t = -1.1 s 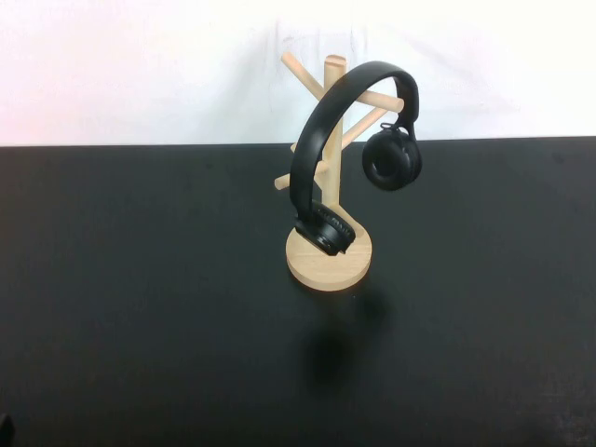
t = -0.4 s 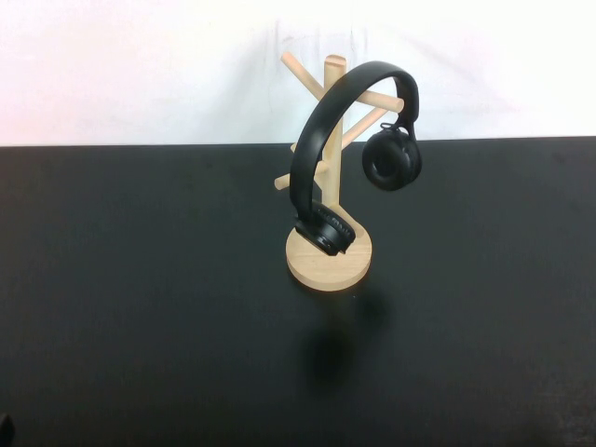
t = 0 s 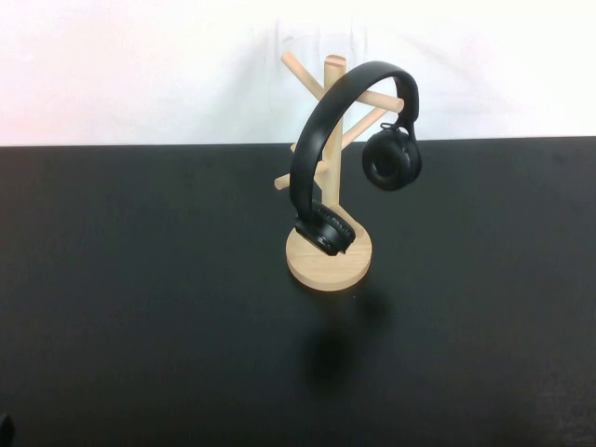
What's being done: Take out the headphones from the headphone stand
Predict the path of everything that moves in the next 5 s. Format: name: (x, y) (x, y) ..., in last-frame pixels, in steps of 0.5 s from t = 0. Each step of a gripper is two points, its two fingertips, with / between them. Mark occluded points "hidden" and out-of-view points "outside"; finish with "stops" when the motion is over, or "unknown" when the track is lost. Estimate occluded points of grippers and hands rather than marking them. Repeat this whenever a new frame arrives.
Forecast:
black headphones: (352, 154) (352, 154) (352, 154) (352, 154) (352, 154) (352, 154) (352, 154) (342, 154) (358, 140) (438, 135) (520, 248)
robot's right gripper: outside outside outside outside (524, 102)/(531, 98) (409, 86)/(445, 59) (394, 106)/(426, 79) (378, 91)/(386, 83) (398, 54)/(402, 49) (562, 30)/(569, 25) outside

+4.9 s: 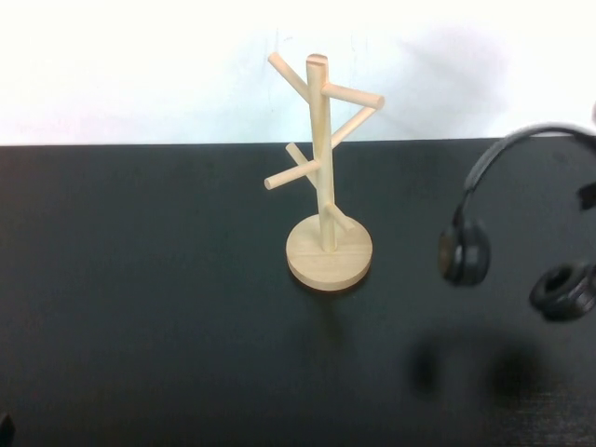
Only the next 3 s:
black headphones: (523, 228) (506, 330) stops
robot's right gripper: outside (581, 310)/(591, 309) (584, 229)/outside outside outside outside outside

